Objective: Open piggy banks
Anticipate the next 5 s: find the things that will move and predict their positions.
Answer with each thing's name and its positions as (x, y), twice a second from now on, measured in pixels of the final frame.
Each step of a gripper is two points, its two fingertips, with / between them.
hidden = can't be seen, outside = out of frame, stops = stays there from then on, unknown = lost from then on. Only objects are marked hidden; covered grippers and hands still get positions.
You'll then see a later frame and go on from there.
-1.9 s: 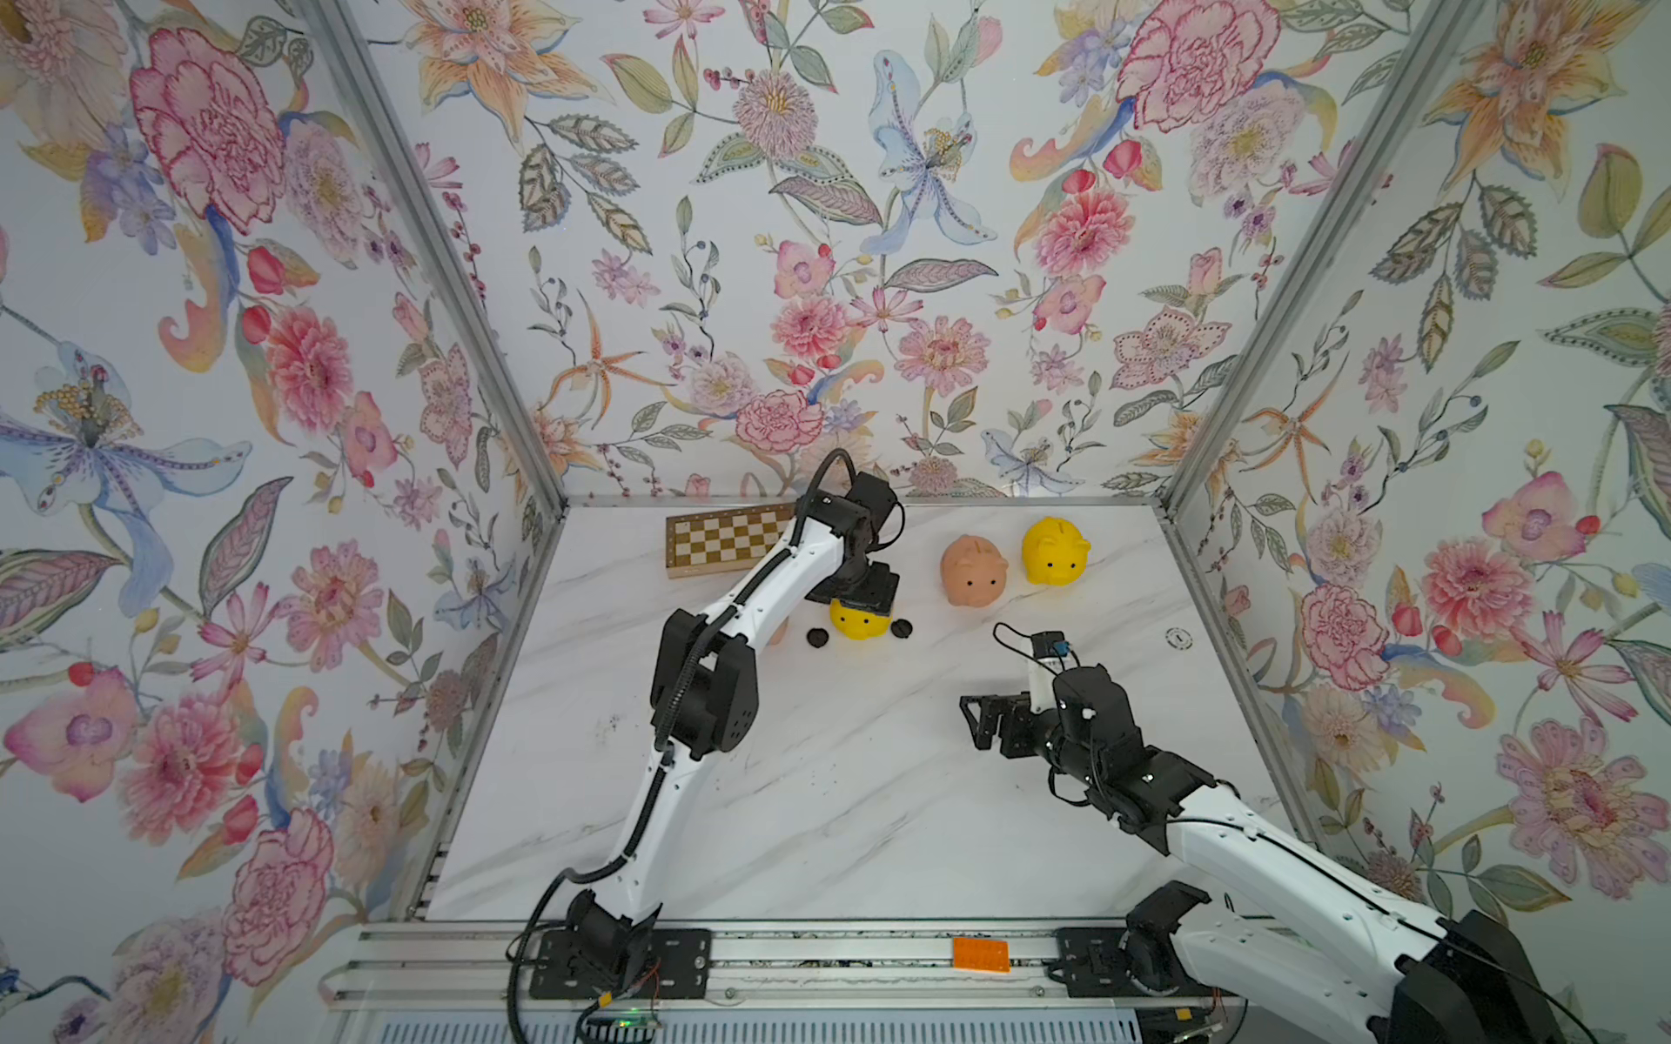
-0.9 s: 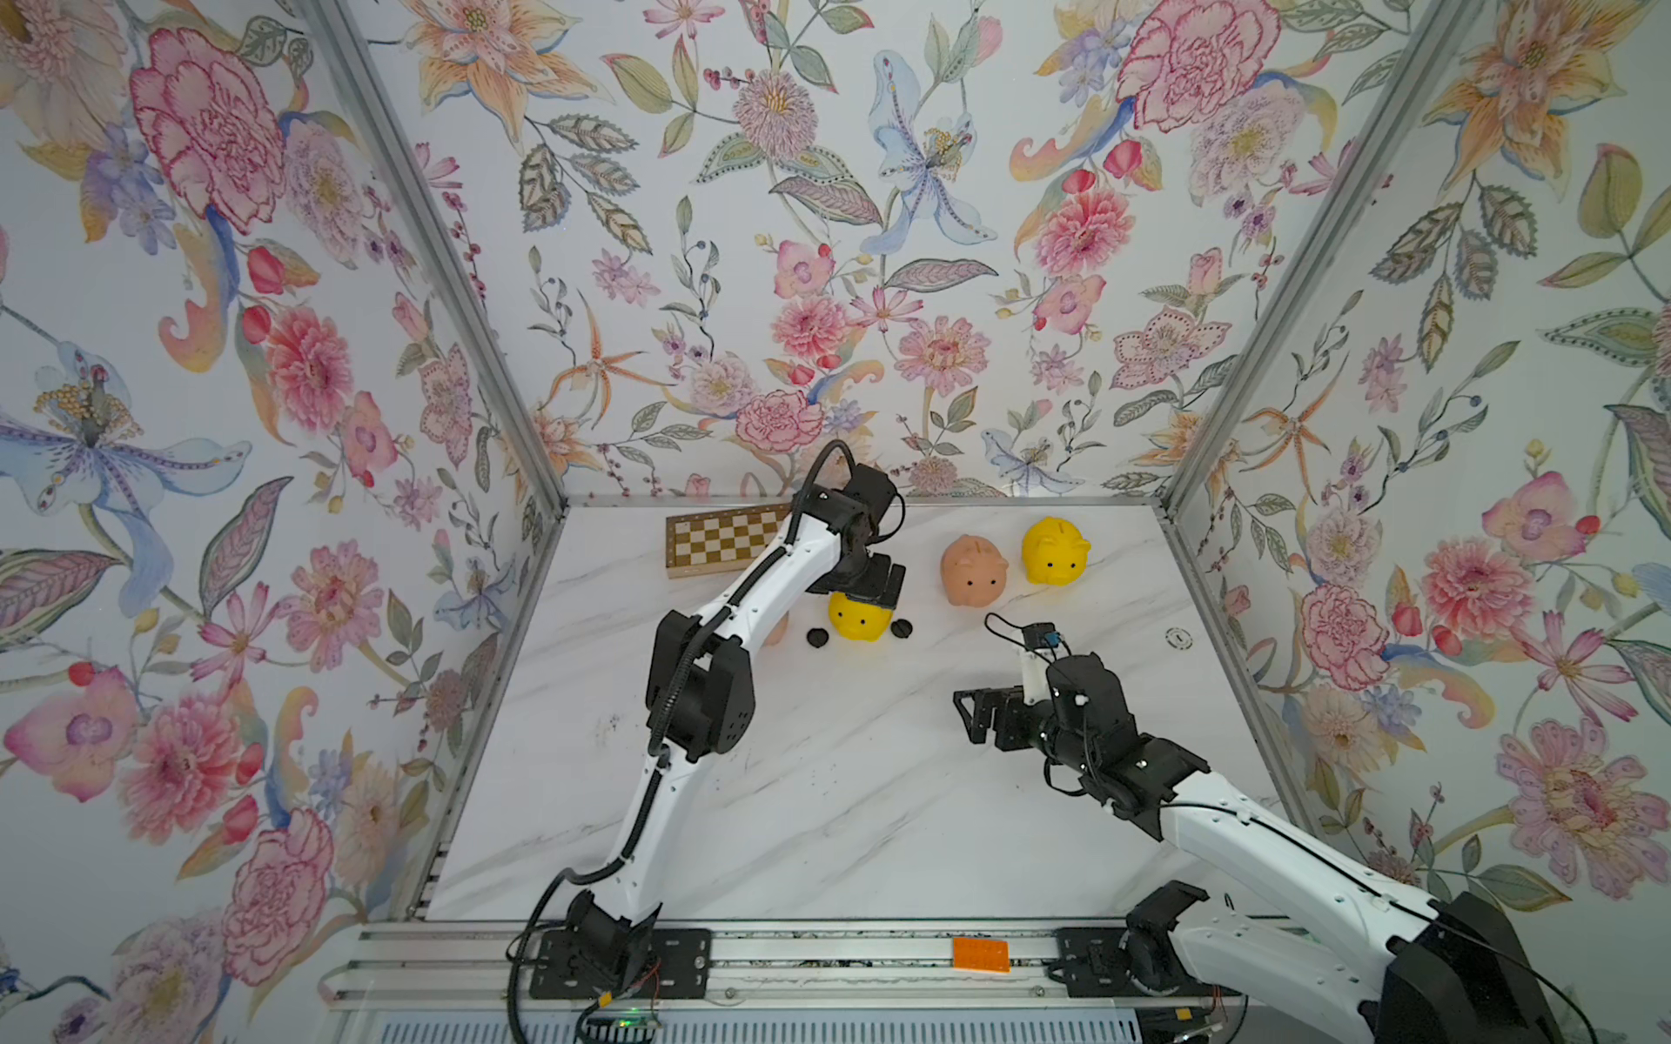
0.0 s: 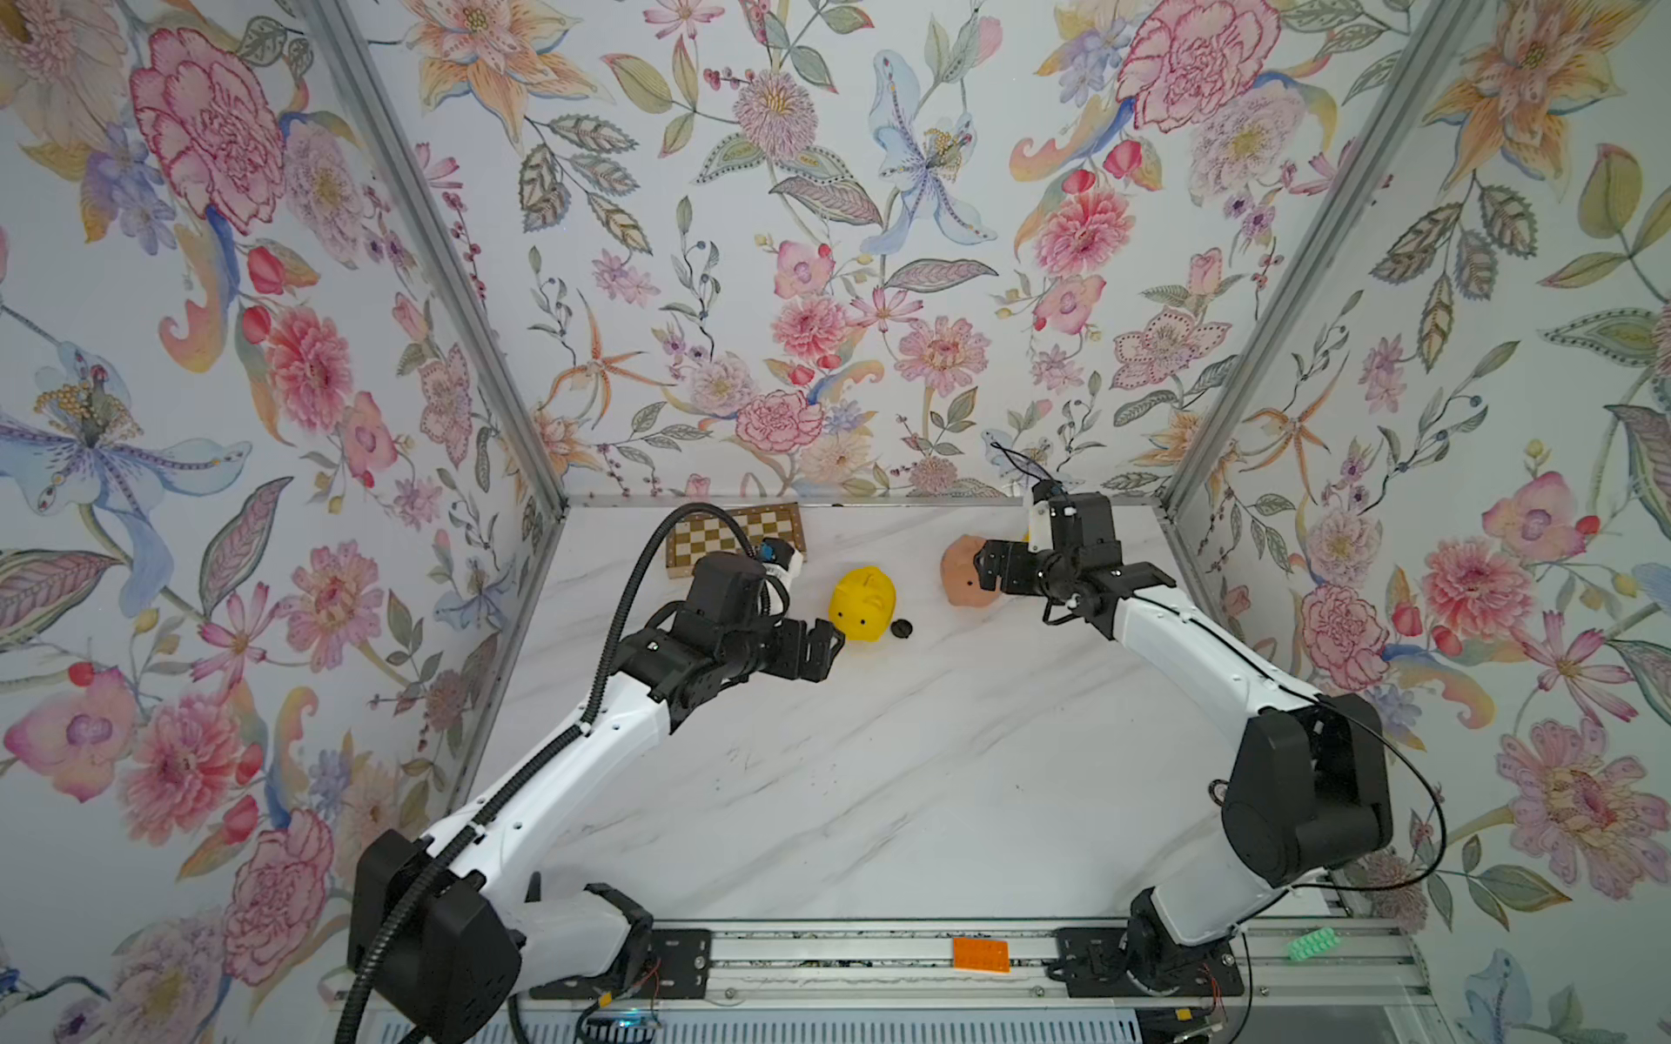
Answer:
pink piggy bank: (974, 572) (974, 572) (974, 572) (969, 573) (959, 612) (948, 676) (901, 715) hidden (875, 749) (873, 749) (853, 753)
robot's left gripper: (781, 625)/(843, 639) (791, 652)/(847, 681) (800, 646)/(852, 681) (802, 648)/(854, 681) (801, 648)/(853, 681) (779, 636)/(838, 666) (763, 631)/(825, 658) (724, 631)/(793, 647) (710, 633)/(781, 645) (729, 642)/(797, 656) (748, 654)/(812, 667)
robot's right gripper: (975, 559)/(1032, 564) (959, 551)/(1013, 551) (949, 560)/(1003, 557) (946, 566)/(995, 559) (956, 586)/(1004, 579) (928, 665)/(980, 654) (875, 709)/(931, 697) (835, 718)/(900, 707) (854, 688)/(920, 681) (912, 715)/(976, 712) (896, 760)/(959, 746)

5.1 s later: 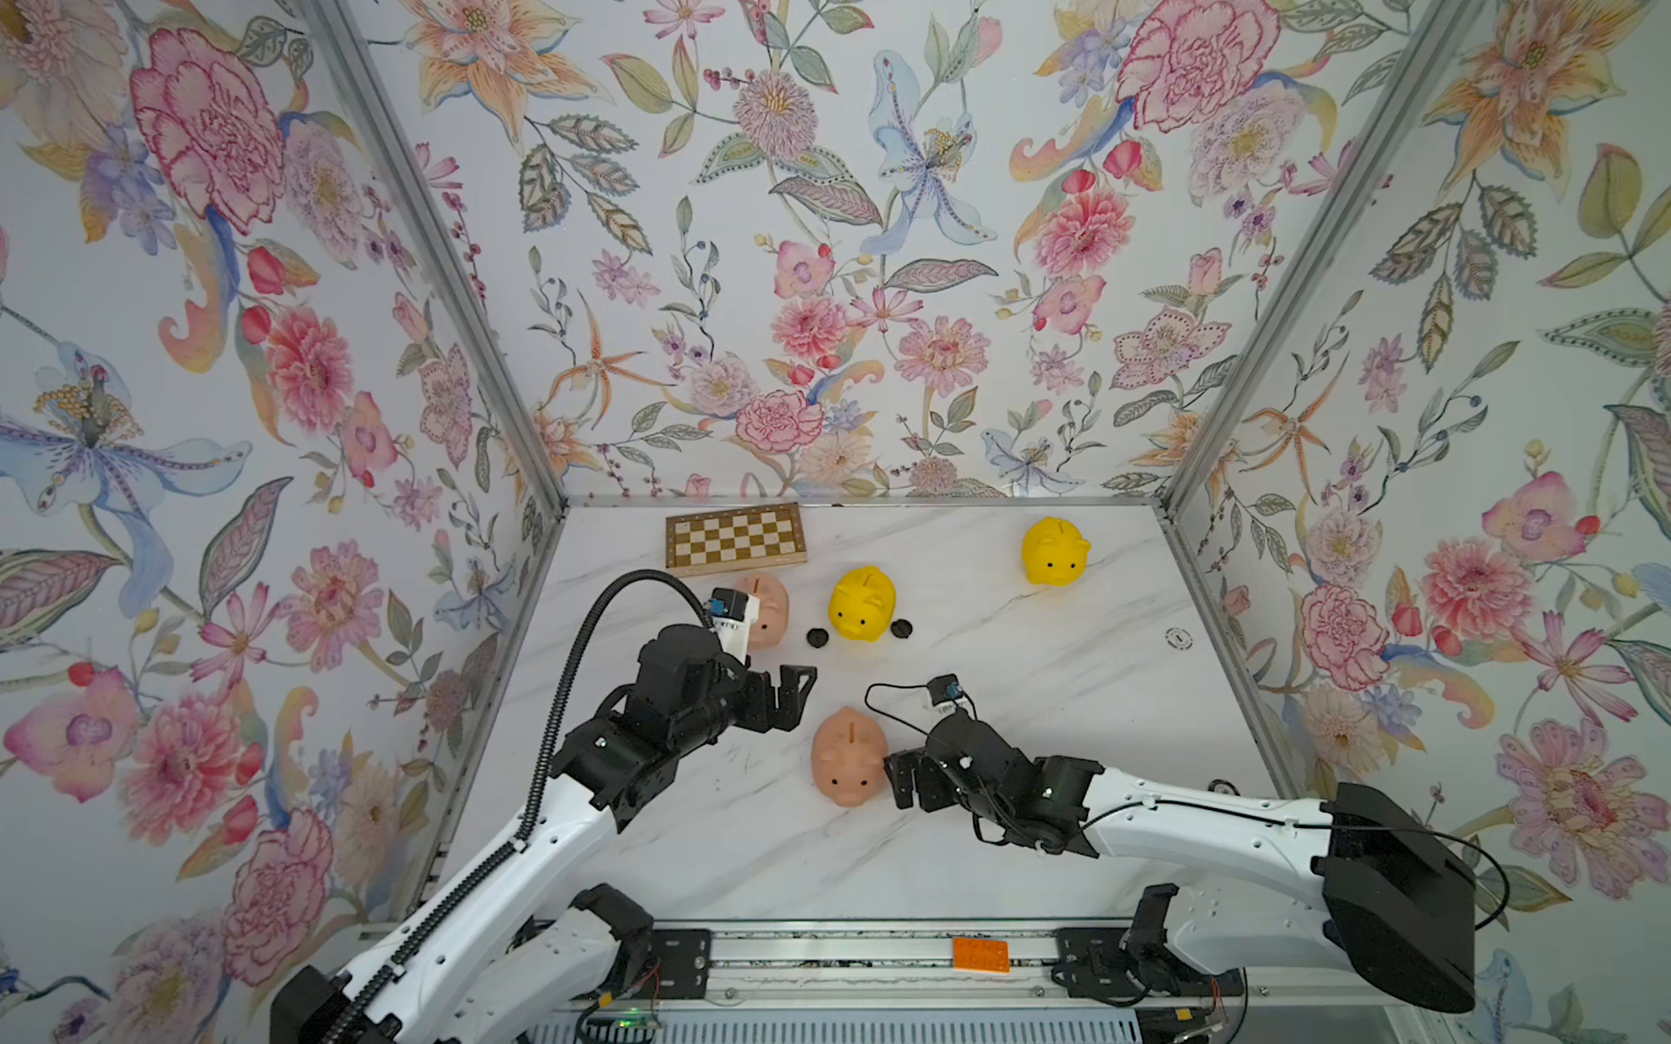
pink piggy bank: (849, 754) (833, 756) (833, 754) (832, 754) (830, 754) (837, 753) (868, 753) (877, 742) (866, 734) (849, 726) (830, 726)
robot's left gripper: (750, 660)/(814, 672) (766, 709)/(827, 721) (782, 727)/(846, 749) (800, 729)/(864, 757) (796, 739)/(859, 771) (801, 742)/(857, 771) (838, 719)/(890, 739) (839, 724)/(884, 730) (826, 722)/(869, 724) (801, 722)/(850, 719) (790, 722)/(839, 716)
robot's right gripper: (886, 762)/(948, 747) (866, 758)/(924, 741) (932, 720)/(990, 718) (936, 724)/(993, 723) (926, 723)/(982, 721) (921, 724)/(977, 721) (948, 689)/(997, 690) (939, 695)/(981, 693) (921, 709)/(961, 705) (897, 713)/(937, 707) (880, 710)/(921, 703)

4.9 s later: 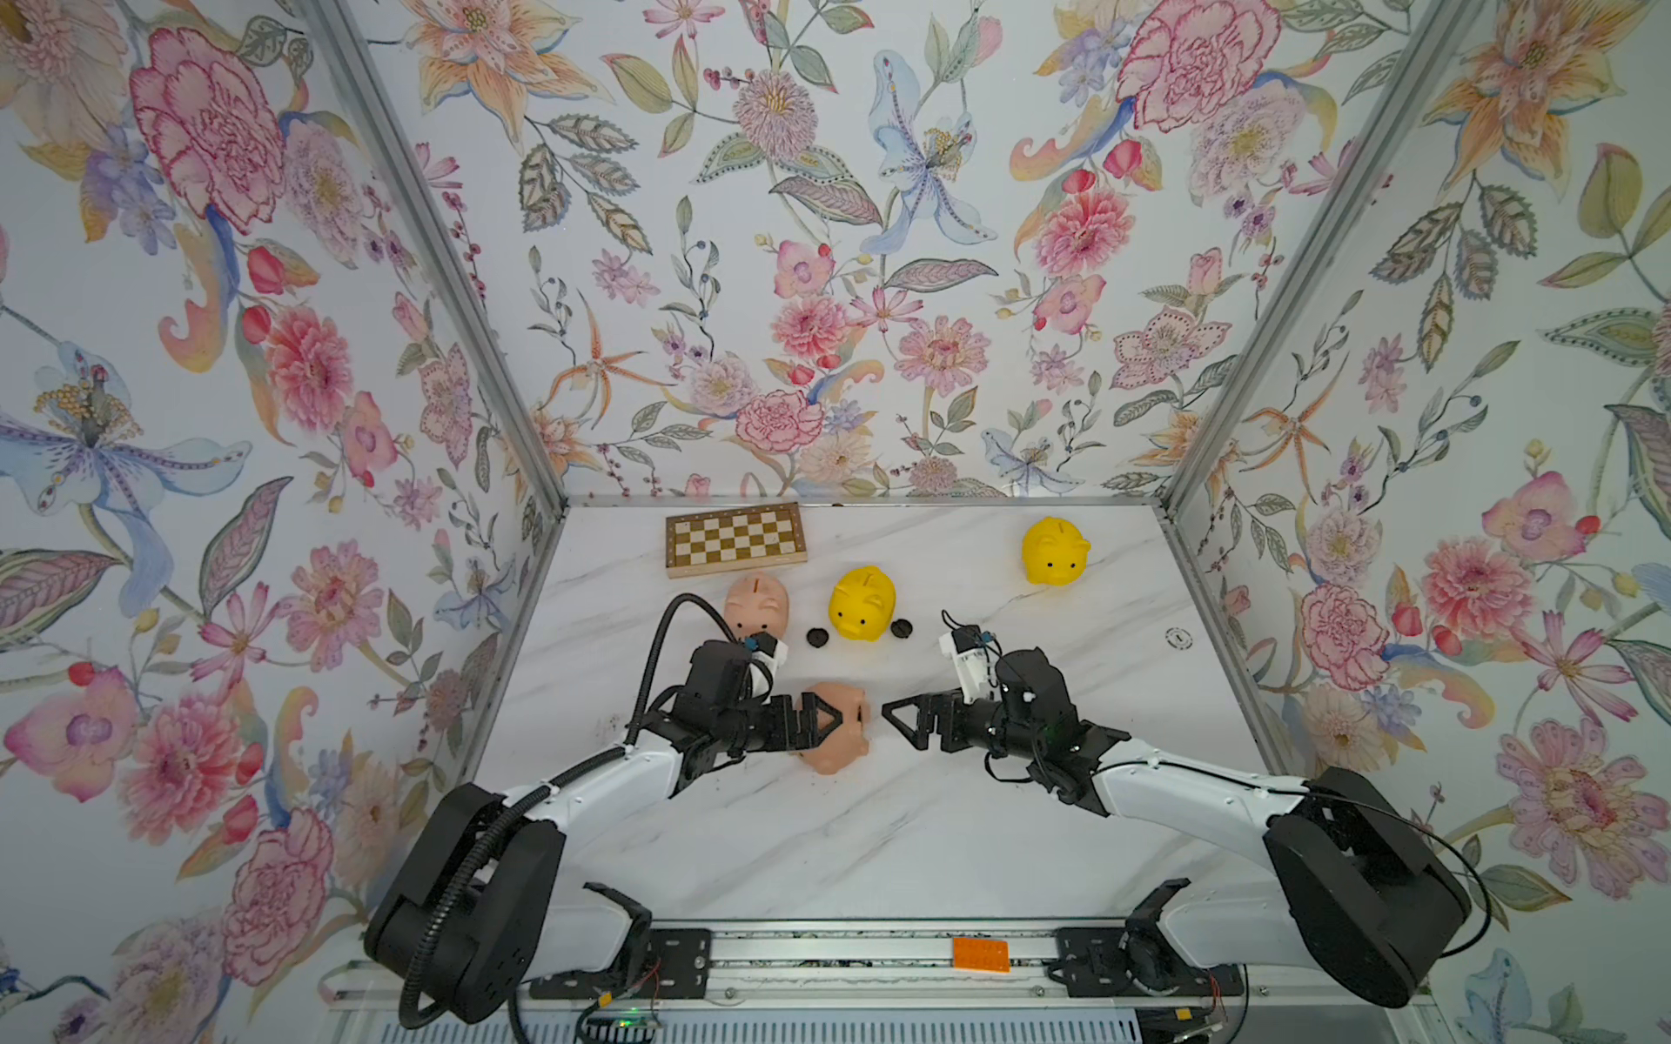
robot's left gripper: (791, 722)/(840, 717) (790, 721)/(838, 717) (783, 711)/(834, 710) (778, 691)/(830, 692) (782, 685)/(836, 689) (795, 684)/(850, 692) (798, 681)/(852, 690) (794, 685)/(846, 694) stops
robot's right gripper: (884, 710)/(924, 703) (870, 718)/(915, 711) (857, 723)/(905, 716) (850, 728)/(898, 720) (850, 728)/(898, 720) (849, 729)/(898, 720) (849, 729)/(897, 721) (852, 724)/(900, 717) (868, 706)/(910, 700) (850, 718)/(868, 713) (840, 719)/(851, 717)

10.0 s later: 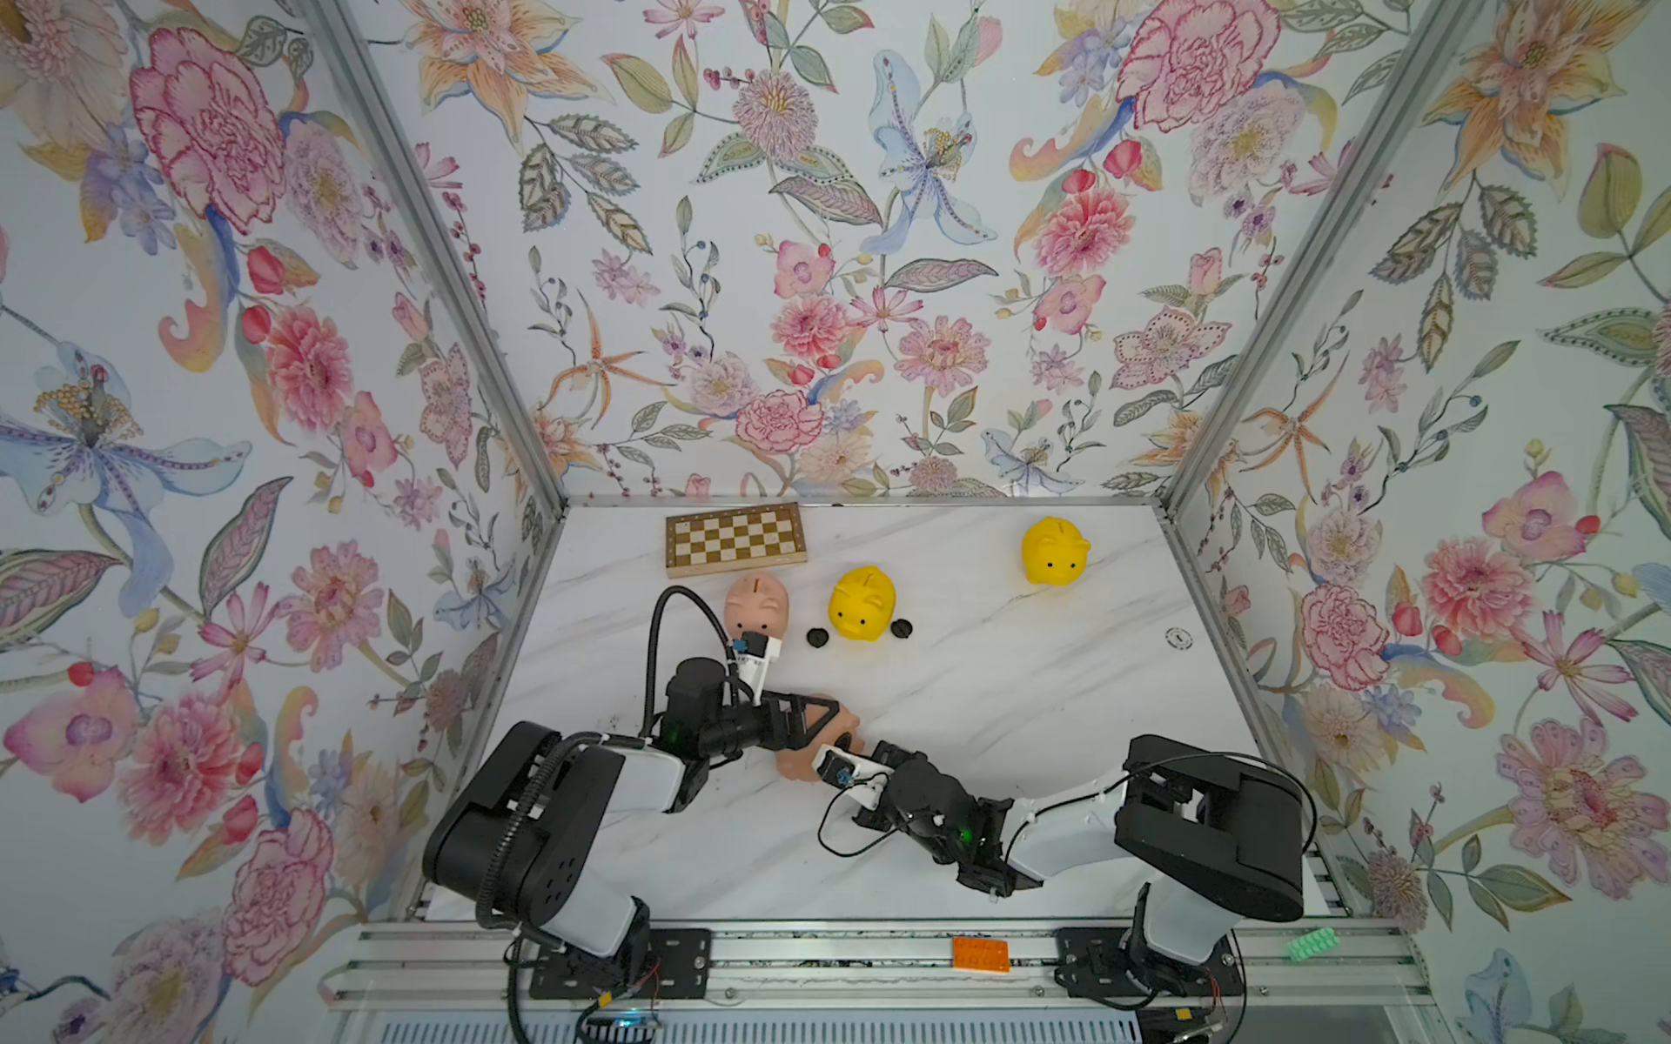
robot's right gripper: (841, 753)/(842, 751) (849, 760)/(851, 758) (846, 749)/(856, 736) (841, 753)/(850, 739) (834, 747)/(840, 738) (829, 738)/(831, 734) (826, 734)/(827, 732) (822, 726)/(822, 724) (822, 724)/(822, 723) (826, 735)/(826, 733) (840, 766)/(841, 764)

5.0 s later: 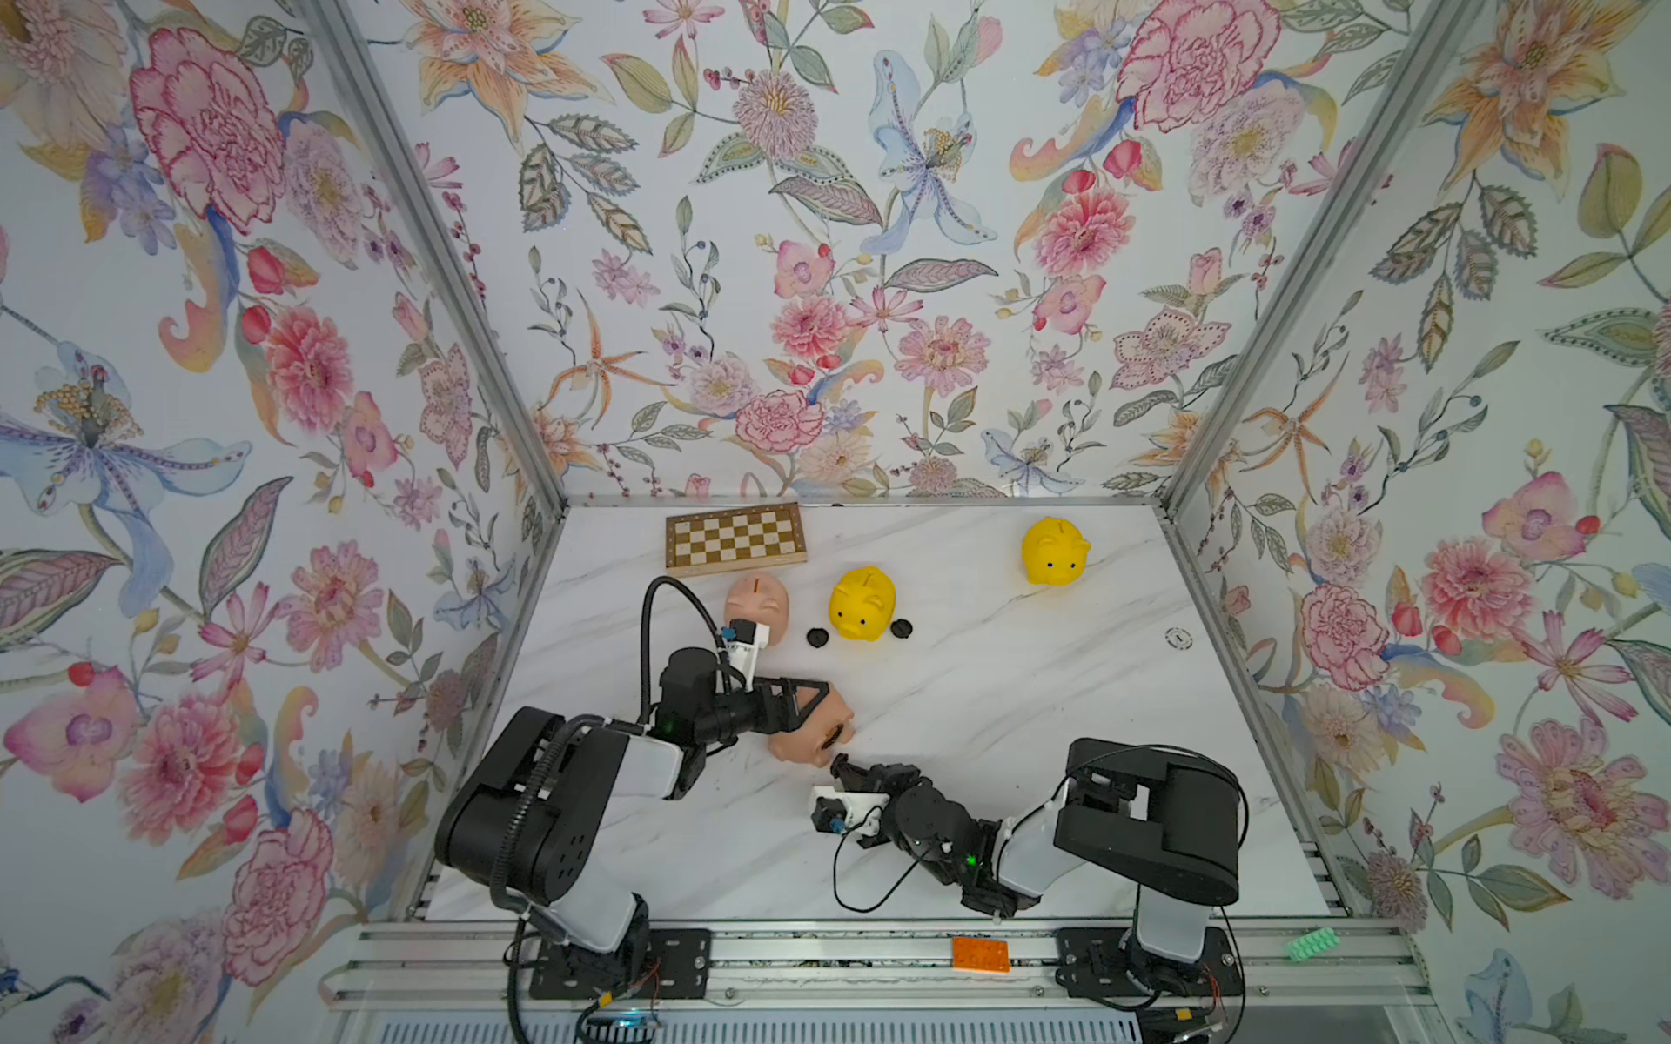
black round plug: (838, 765) (890, 740) (955, 666) (986, 630) (979, 626) stops
robot's right gripper: (840, 766)/(841, 764) (875, 729)/(877, 727) (948, 647)/(950, 646) (991, 636)/(993, 636) (979, 621)/(981, 621) (963, 622)/(975, 621) (931, 615)/(968, 608) (853, 748)/(879, 740) (811, 753)/(831, 752) (800, 735)/(819, 736) (797, 725)/(815, 729)

